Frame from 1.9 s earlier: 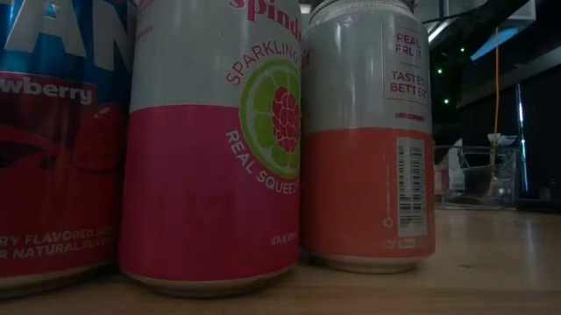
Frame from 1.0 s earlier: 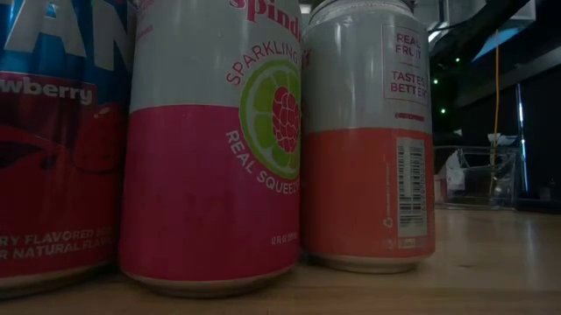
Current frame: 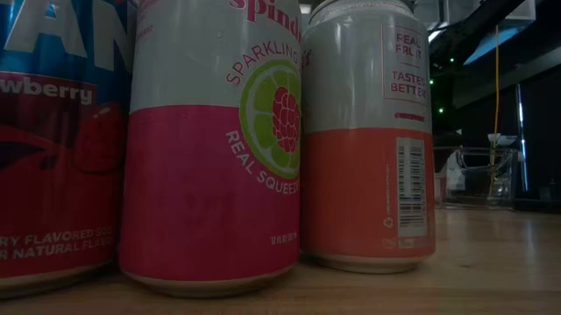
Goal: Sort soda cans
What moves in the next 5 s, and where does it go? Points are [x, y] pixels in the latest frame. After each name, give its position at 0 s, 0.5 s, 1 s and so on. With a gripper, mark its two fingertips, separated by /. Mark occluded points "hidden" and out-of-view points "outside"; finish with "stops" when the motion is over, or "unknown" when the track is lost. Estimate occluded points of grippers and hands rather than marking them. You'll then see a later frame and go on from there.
robot's left gripper: [202, 106]/[200, 101] [202, 106]/[200, 101] [202, 106]/[200, 101] [202, 106]/[200, 101] [202, 105]/[201, 100] [202, 105]/[201, 100] [203, 103]/[201, 99] [204, 101]/[203, 97] [203, 103]/[202, 99] [198, 112]/[196, 108] [196, 115]/[194, 111]
robot's right gripper: [438, 171]/[428, 161] [439, 176]/[428, 165] [440, 177]/[428, 165] [432, 163]/[422, 152] [405, 127]/[393, 118] [373, 94]/[345, 84] [357, 44]/[323, 35] outside outside outside outside/[297, 56]

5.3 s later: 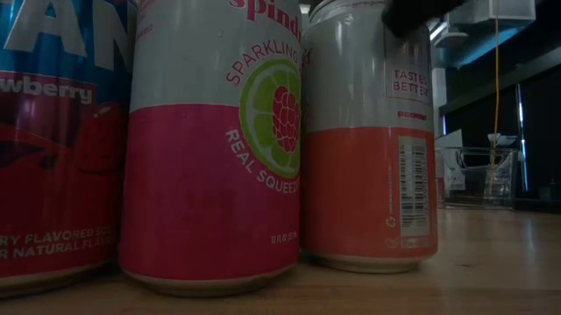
orange and white Spindrift can: [368, 134] [379, 107] [389, 81] [420, 68] [417, 78] [412, 102] [409, 129] [405, 154] [407, 172] [407, 176] [406, 177]
robot's right gripper: [382, 24]/[300, 84] [358, 49]/[304, 84] [386, 21]/[334, 48] [425, 36]/[393, 38] [407, 66]/[392, 59] [406, 98]/[396, 88] [400, 124]/[394, 116] [395, 146]/[393, 137] [397, 162]/[397, 152] [400, 168]/[399, 156] [397, 163]/[397, 150]

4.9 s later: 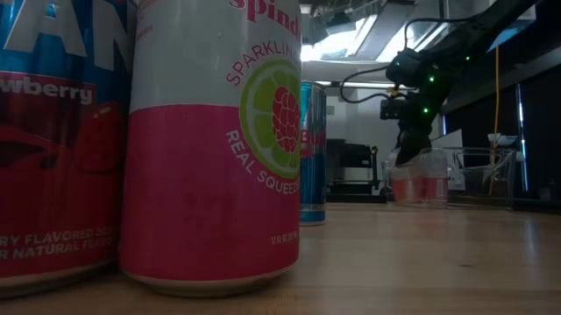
robot's right gripper: [398, 165]/[398, 151] [393, 158]/[393, 144] [355, 99]/[351, 87] [339, 31]/[319, 16] outside outside outside outside [277, 2]/outside [290, 67]/[208, 55] [291, 94]/[205, 79]

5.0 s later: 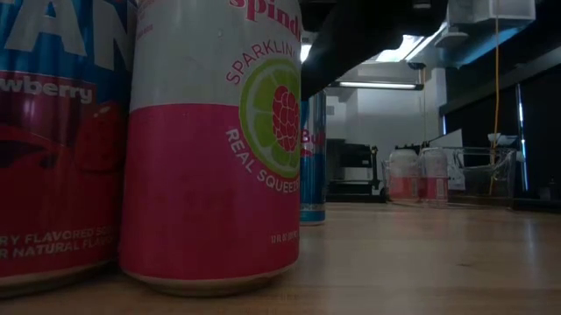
blue and white Spindrift can: hidden hidden hidden [282, 140] [358, 142] [418, 135] [408, 104] [387, 71] [426, 99] [450, 144] [444, 165]
robot's right gripper: [291, 94]/[205, 79] [275, 100]/[192, 80] [270, 102]/[203, 88] [300, 88]/[225, 80] [387, 101]/[315, 95] [438, 115]/[372, 111] [430, 73]/[381, 65] [388, 63]/[364, 54] [425, 100]/[407, 91] [442, 139]/[431, 126] [437, 157]/[430, 145]

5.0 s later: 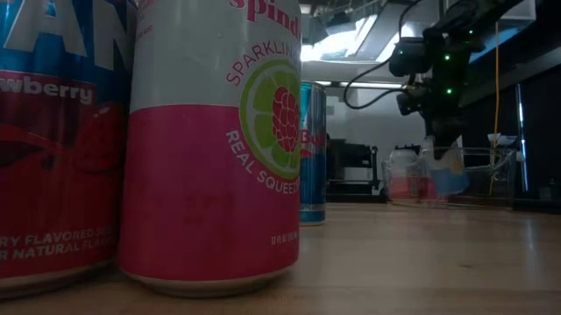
blue and white Spindrift can: [444, 165] [444, 170] [446, 176] [449, 177] stops
robot's left gripper: [194, 118]/[191, 115] [194, 118]/[191, 115] [194, 118]/[192, 114] [194, 118]/[192, 114] [194, 118]/[192, 114] [194, 118]/[192, 114] [194, 118]/[191, 114] [193, 100]/[186, 94] [174, 85]/[158, 75] [166, 80]/[147, 70] [166, 81]/[147, 70]
robot's right gripper: [437, 157]/[430, 145] [436, 163]/[430, 149] [441, 172]/[435, 156] [439, 160]/[430, 144] [411, 133]/[401, 119] [361, 94]/[345, 77] [318, 86]/[295, 65] outside outside outside outside/[199, 41]

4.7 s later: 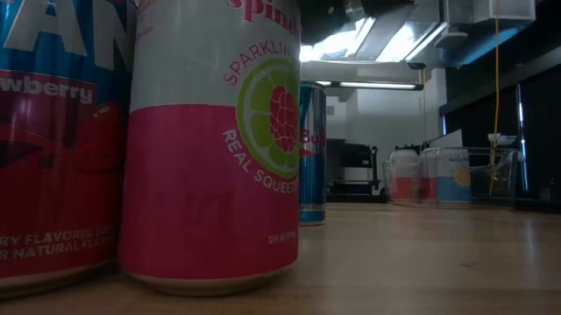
orange and white Spindrift can: [404, 178] [404, 178] [404, 178] [404, 178] [404, 178] [404, 178] [404, 178] [404, 178] [407, 178] [415, 178] [416, 178]
pink and white Spindrift can: [212, 121] [211, 121] [238, 118] [266, 116] [360, 59] [406, 51] [422, 92] [418, 136] [424, 170] [428, 177] [430, 178]
blue and white Spindrift can: [453, 178] [453, 178] [453, 178] [453, 178] [453, 178] [453, 178] [453, 178] [453, 178] [459, 177] [465, 177] [466, 178]
robot's right gripper: outside/[205, 20] [158, 22]/[185, 70] [156, 23]/[177, 49] [224, 7]/[213, 24] outside/[311, 1] [389, 39]/[378, 25] [410, 94]/[405, 80] [397, 130]/[400, 117] [406, 152]/[413, 140] [407, 165]/[413, 153] [401, 155]/[410, 138]

